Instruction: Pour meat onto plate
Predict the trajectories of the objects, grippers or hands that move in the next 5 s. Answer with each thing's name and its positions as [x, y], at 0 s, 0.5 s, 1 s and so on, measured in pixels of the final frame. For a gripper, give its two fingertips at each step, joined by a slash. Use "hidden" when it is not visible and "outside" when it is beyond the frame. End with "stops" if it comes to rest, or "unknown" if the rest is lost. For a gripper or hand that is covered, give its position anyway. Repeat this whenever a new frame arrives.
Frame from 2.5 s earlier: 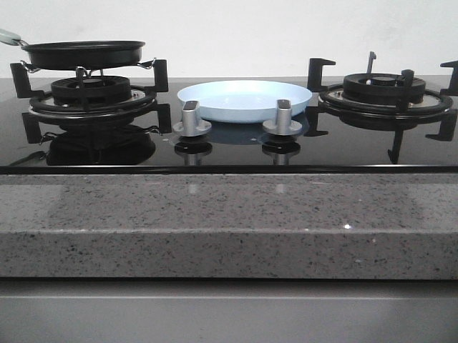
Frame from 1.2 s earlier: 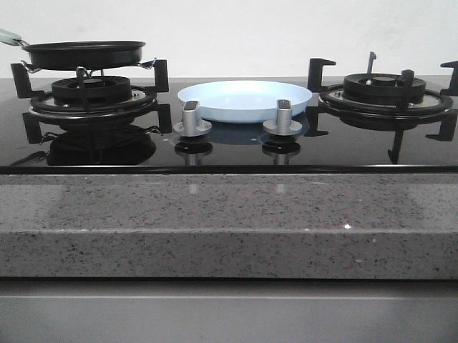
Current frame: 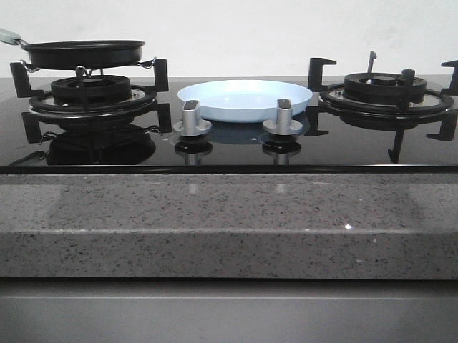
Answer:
light blue plate: [245, 100] [245, 100] [245, 100] [245, 100] [245, 100] [245, 100] [244, 101] [243, 87] [243, 48] [238, 54] [233, 73]
robot's right gripper: outside outside outside outside [328, 13]/[375, 16] [287, 78]/[318, 79] [289, 94]/[310, 94] [295, 92]/[297, 92] [304, 39]/[306, 39] [295, 20]/[297, 20] [304, 54]/[306, 54]

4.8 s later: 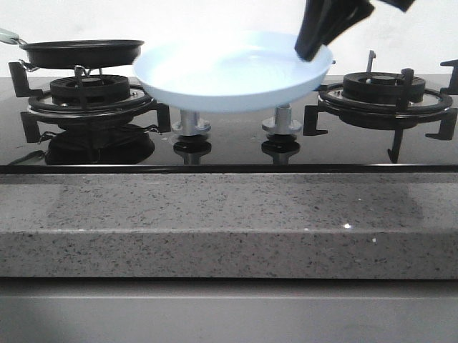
black frying pan: [83, 54] [83, 54] [83, 54] [83, 54] [83, 54] [83, 54] [83, 53] [79, 35] [128, 6] [191, 0] [196, 0]
brown meat pieces: hidden hidden hidden hidden hidden hidden hidden hidden hidden [229, 1] [207, 6]

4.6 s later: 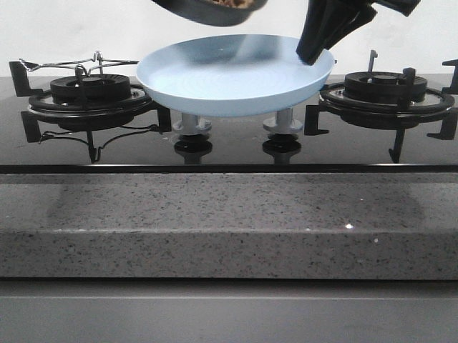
black frying pan: [203, 0] [195, 0] [194, 1] [193, 1] hidden hidden [69, 36] [81, 46] [88, 51] stops
brown meat pieces: [229, 1] [201, 8] [207, 54] [211, 83] stops

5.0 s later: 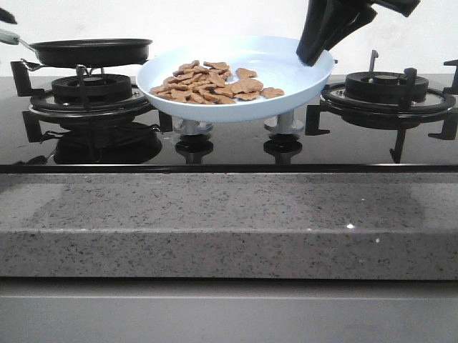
light blue plate: [235, 79] [235, 79] [235, 79] [235, 71] [236, 38] [243, 61] [250, 92] [251, 102] stops
brown meat pieces: [212, 85] [212, 85] [212, 85] [212, 77] [211, 39] [219, 60] [229, 92] [231, 101] stops
robot's right gripper: [306, 55]/[308, 56] [306, 55]/[308, 56] [306, 55]/[308, 56] [306, 55]/[308, 56] [302, 37]/[304, 37] [305, 60]/[306, 61] [311, 84]/[313, 85] [309, 78]/[320, 81] [314, 27]/[314, 27] outside outside

